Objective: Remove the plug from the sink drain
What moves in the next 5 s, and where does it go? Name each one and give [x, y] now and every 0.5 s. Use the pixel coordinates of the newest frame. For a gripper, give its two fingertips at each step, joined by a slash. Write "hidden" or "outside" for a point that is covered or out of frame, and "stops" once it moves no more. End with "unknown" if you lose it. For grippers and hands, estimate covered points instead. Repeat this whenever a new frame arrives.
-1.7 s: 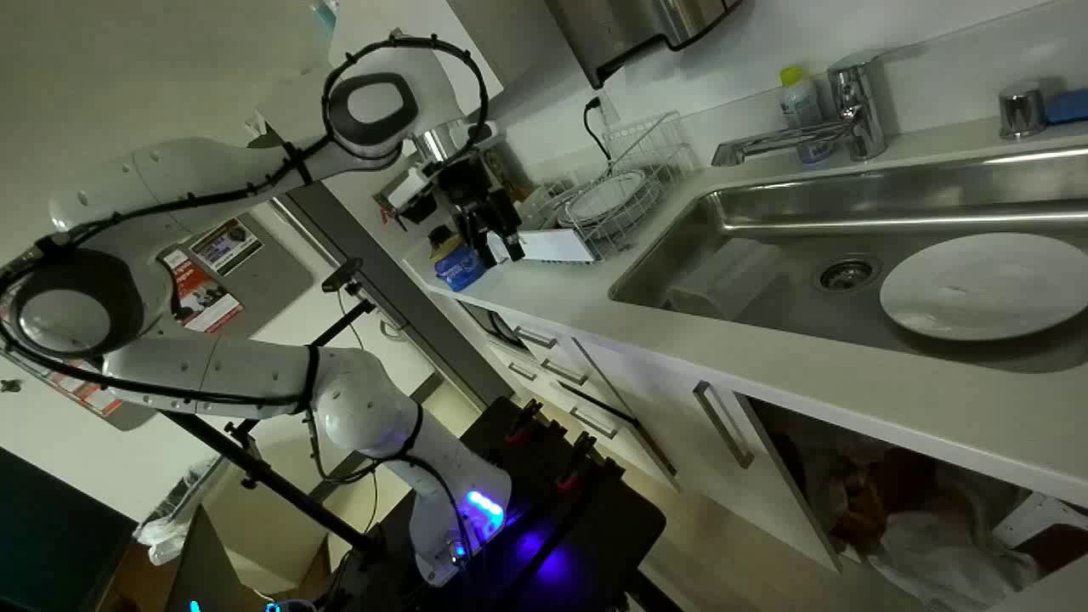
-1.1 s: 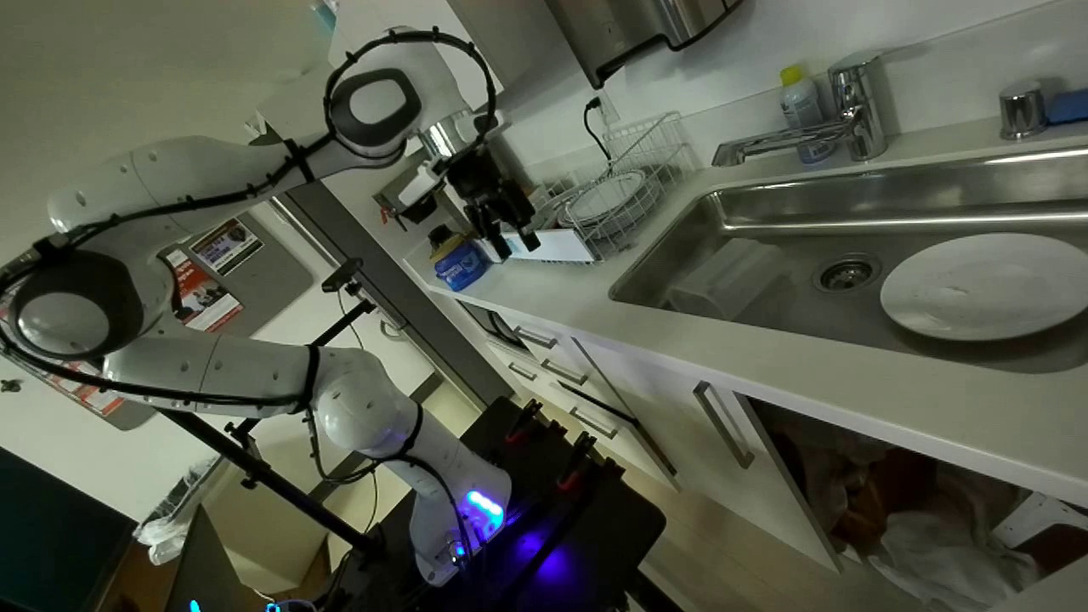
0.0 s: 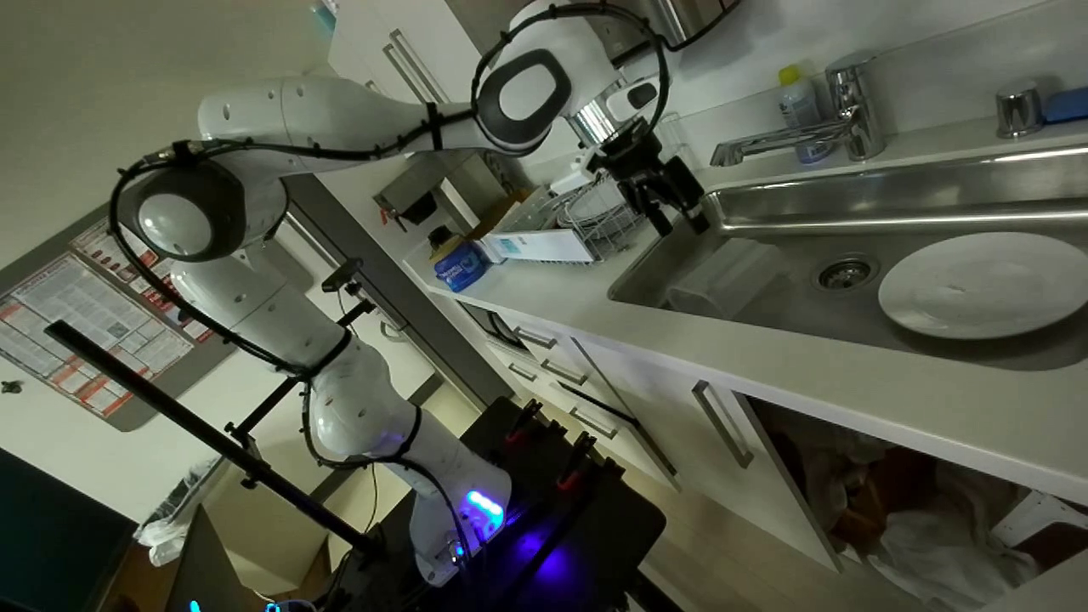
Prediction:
gripper: [704, 228]/[670, 232] [717, 234]/[683, 233] [795, 254]/[762, 241] [833, 264]/[804, 248] [840, 261]/[809, 244] [849, 258]/[807, 243] [852, 260]/[801, 253] [852, 259]/[802, 254] [849, 260]/[810, 261] [857, 271]/[827, 272] [861, 272]/[834, 273]

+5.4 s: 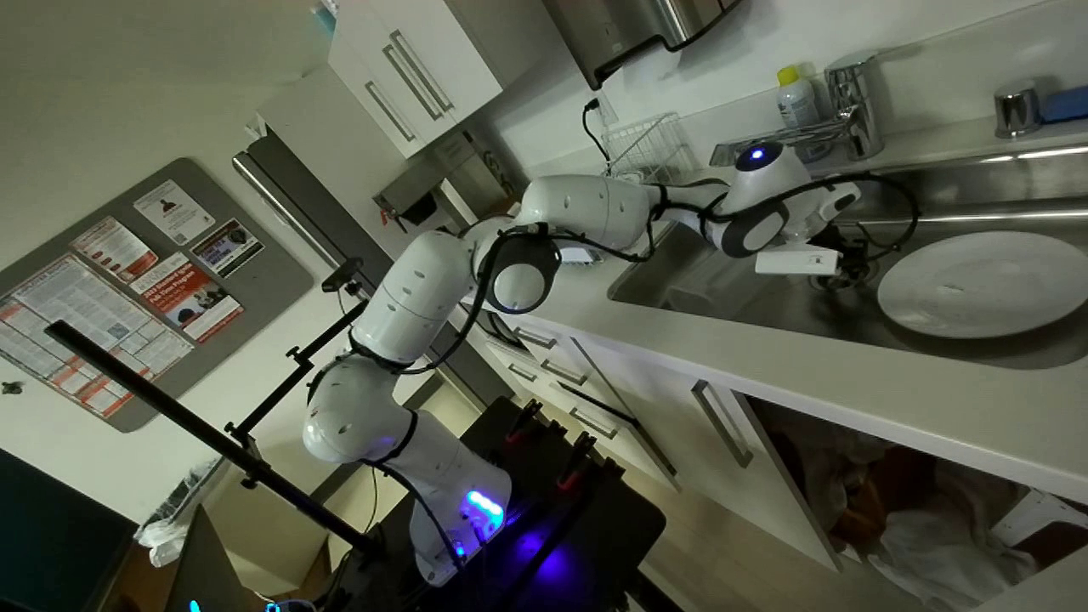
round metal sink plug: [845, 274] [845, 274] [845, 274] [844, 274] [838, 273] [821, 270] [798, 274] [785, 288] [787, 300] [795, 310] [796, 311]
gripper: [856, 274]/[830, 274] [859, 276]/[832, 276] [851, 282]/[840, 281] [851, 280]/[841, 280] [849, 264]/[839, 264] [834, 257]/[823, 258] [801, 279]/[791, 278] [786, 305]/[776, 303] [781, 310]/[771, 307] [786, 310]/[768, 302] [806, 302]/[763, 284]

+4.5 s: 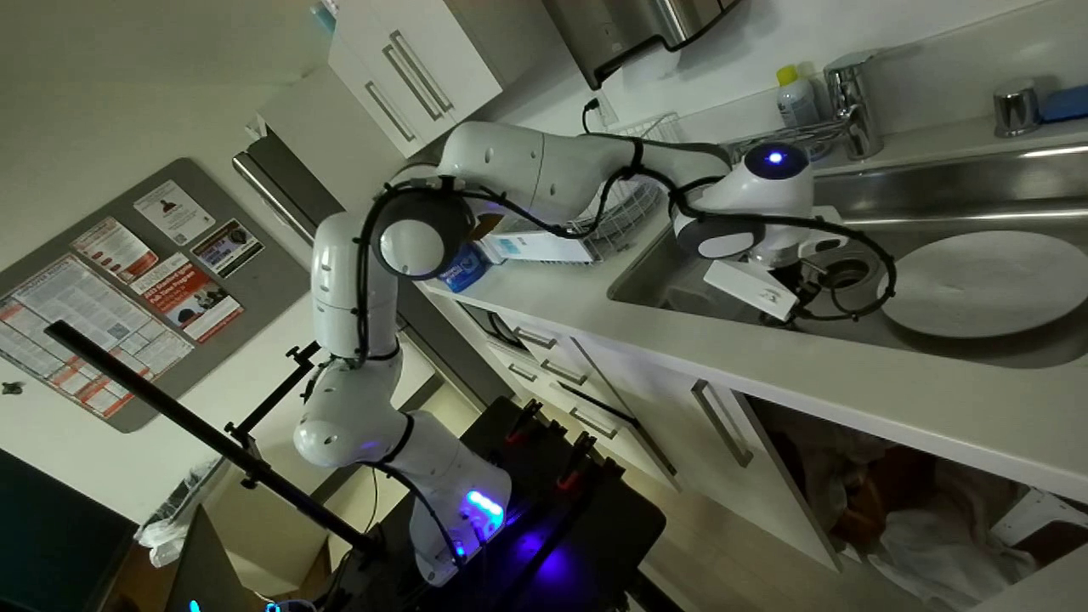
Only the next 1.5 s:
gripper: [787, 310]/[768, 301] [808, 301]/[763, 283] [818, 281]/[769, 265] [820, 263]/[767, 250]

